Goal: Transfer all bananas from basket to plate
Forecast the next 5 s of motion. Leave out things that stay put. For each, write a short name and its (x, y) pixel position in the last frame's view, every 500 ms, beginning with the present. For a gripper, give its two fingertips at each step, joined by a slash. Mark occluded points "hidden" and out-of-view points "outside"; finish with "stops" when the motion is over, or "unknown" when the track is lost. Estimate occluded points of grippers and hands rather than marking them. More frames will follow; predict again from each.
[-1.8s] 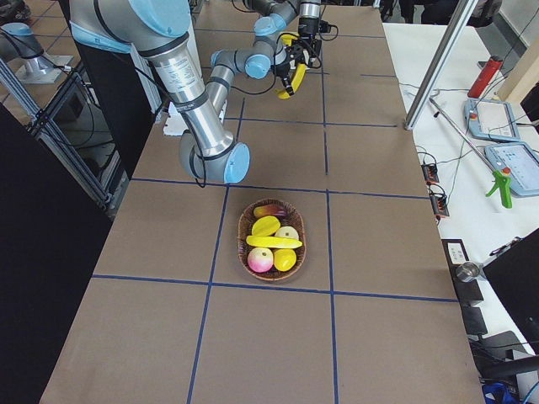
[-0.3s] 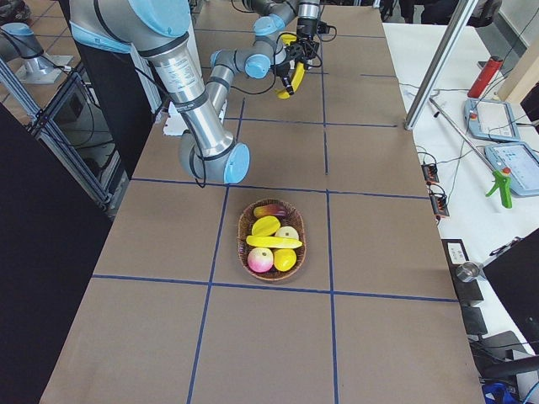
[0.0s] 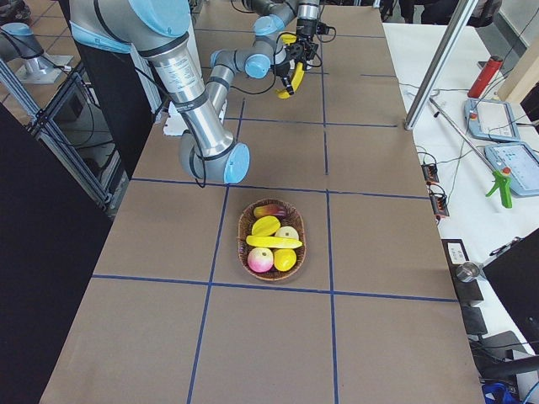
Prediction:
curved yellow banana: (295, 81) (294, 81) (303, 77) (313, 73) (318, 66) (311, 53) (304, 41) (297, 37) (292, 37) (297, 46) (300, 50)
robot's left gripper: (296, 70)/(304, 71) (296, 70)/(302, 71) (297, 70)/(302, 71) (307, 68)/(312, 69) (325, 49)/(330, 50) (315, 39)/(320, 40) (304, 30)/(308, 31) (294, 30)/(298, 31) (292, 29)/(296, 30) (299, 22)/(309, 24) (313, 18)/(323, 19)
robot's right gripper: (289, 88)/(291, 94) (289, 87)/(292, 94) (287, 82)/(292, 94) (286, 80)/(292, 94) (291, 79)/(296, 94) (303, 84)/(307, 100) (310, 91)/(314, 108) (311, 94)/(314, 110) (311, 94)/(314, 110) (312, 94)/(315, 110) (307, 107)/(310, 124)

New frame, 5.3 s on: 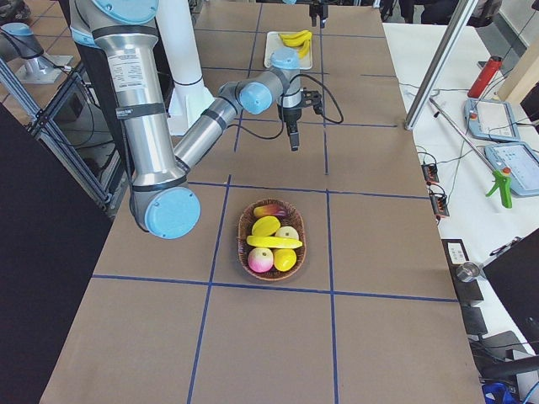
long yellow banana: (274, 242) (274, 242) (274, 242) (274, 242) (274, 242) (274, 242) (284, 221) (294, 199) (305, 176) (309, 151) (310, 118)
yellow starfruit: (266, 226) (266, 226) (266, 226) (266, 226) (266, 226) (266, 226) (266, 222) (266, 216) (265, 211) (262, 221) (262, 221)
robot's left gripper: (314, 26)/(322, 28) (309, 39)/(314, 41) (309, 39)/(314, 42) (308, 38)/(313, 40) (307, 37)/(313, 39) (307, 37)/(312, 39) (307, 37)/(312, 39) (307, 37)/(313, 40) (309, 38)/(314, 40) (310, 42)/(315, 43) (311, 43)/(316, 43)
robot's right gripper: (291, 131)/(295, 148) (272, 167)/(275, 186) (268, 203)/(269, 226) (265, 229)/(264, 252) (267, 229)/(266, 252) (264, 232)/(264, 250) (263, 234)/(263, 244) (270, 218)/(270, 228) (295, 176)/(297, 185) (298, 148)/(301, 157) (297, 112)/(299, 121)

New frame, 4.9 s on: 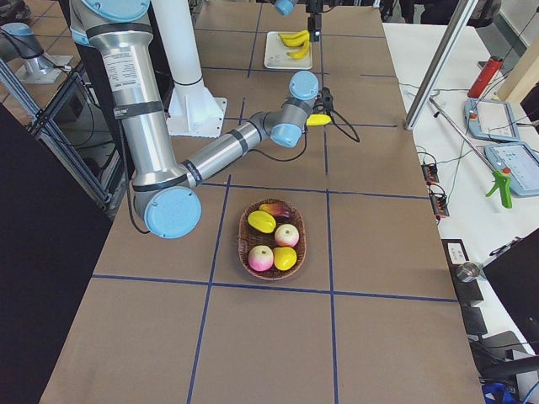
long yellow banana: (311, 120) (307, 103) (304, 87) (300, 70) (300, 67) (299, 66) (303, 60) (314, 49) (315, 45) (302, 51) (297, 55)
robot's left gripper: (311, 43)/(316, 43) (309, 46)/(316, 45) (304, 54)/(315, 52) (298, 63)/(308, 62) (295, 67)/(305, 67) (298, 71)/(303, 70) (301, 68)/(305, 67) (314, 57)/(318, 56) (322, 41)/(328, 41) (310, 42)/(314, 44) (301, 52)/(306, 56)
robot's right gripper: (297, 117)/(299, 127) (297, 88)/(298, 97) (292, 72)/(292, 80) (286, 65)/(287, 74) (286, 63)/(287, 72) (286, 62)/(287, 71) (287, 52)/(289, 73) (298, 62)/(298, 83) (310, 87)/(309, 106) (316, 102)/(316, 119) (317, 105)/(318, 123)

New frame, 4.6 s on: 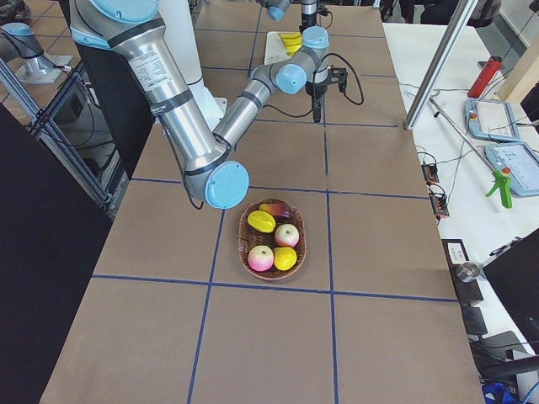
robot's left gripper: (306, 47)/(310, 49) (300, 52)/(306, 56) (302, 36)/(306, 43) (309, 6)/(307, 15) outside outside outside stops
robot's right gripper: (316, 104)/(317, 121) (318, 106)/(318, 123) (322, 123)/(325, 141) (324, 161)/(333, 179) (312, 225)/(325, 250) (288, 269)/(294, 300) (289, 274)/(295, 305) stops

